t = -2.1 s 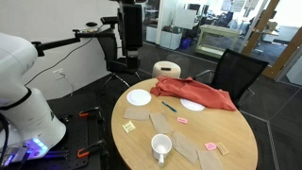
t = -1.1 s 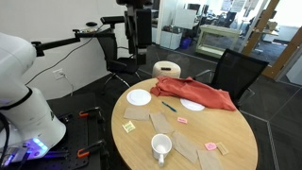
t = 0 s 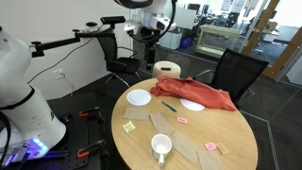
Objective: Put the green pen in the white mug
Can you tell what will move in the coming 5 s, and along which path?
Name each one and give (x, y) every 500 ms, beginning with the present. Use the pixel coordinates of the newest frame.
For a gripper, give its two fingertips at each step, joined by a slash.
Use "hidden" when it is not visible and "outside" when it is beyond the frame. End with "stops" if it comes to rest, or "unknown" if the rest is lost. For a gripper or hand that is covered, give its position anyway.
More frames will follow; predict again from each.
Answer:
gripper: (149, 70)/(147, 60) (154, 73)/(155, 64) (155, 73)/(155, 64) (157, 77)/(161, 67) (161, 84)/(167, 76) (164, 92)/(170, 84) (165, 98)/(172, 91) (166, 102)/(173, 96) (168, 106)/(175, 100) (167, 112)/(174, 106) (167, 115)/(174, 109)

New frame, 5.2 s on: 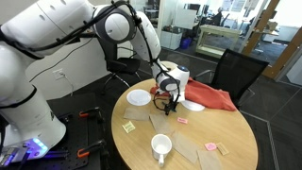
green pen: (169, 107) (169, 106) (171, 101) (174, 94) (176, 90) (172, 92) (166, 96) (164, 96) (162, 96) (161, 95) (164, 103)
gripper: (167, 114)/(174, 109) (172, 112)/(174, 109) (175, 106)/(176, 105) (180, 98)/(181, 96) (180, 93)/(182, 92) (176, 94)/(178, 93) (169, 98)/(172, 98) (165, 99)/(168, 99) (165, 99)/(168, 99) (160, 94)/(164, 94) (155, 98)/(159, 99)

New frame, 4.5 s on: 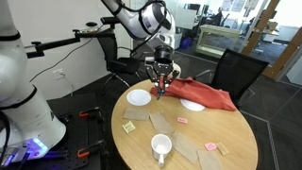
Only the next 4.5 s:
green pen: (160, 95) (164, 104) (167, 113) (169, 122) (164, 133) (164, 141) (164, 142) (164, 142) (161, 146) (159, 150)
gripper: (159, 94)/(163, 94) (155, 99)/(159, 100) (165, 110)/(170, 111) (168, 119)/(172, 120) (163, 130)/(167, 131) (164, 139)/(168, 140) (166, 144)/(170, 145) (165, 142)/(168, 143) (165, 134)/(175, 136) (165, 128)/(184, 130)

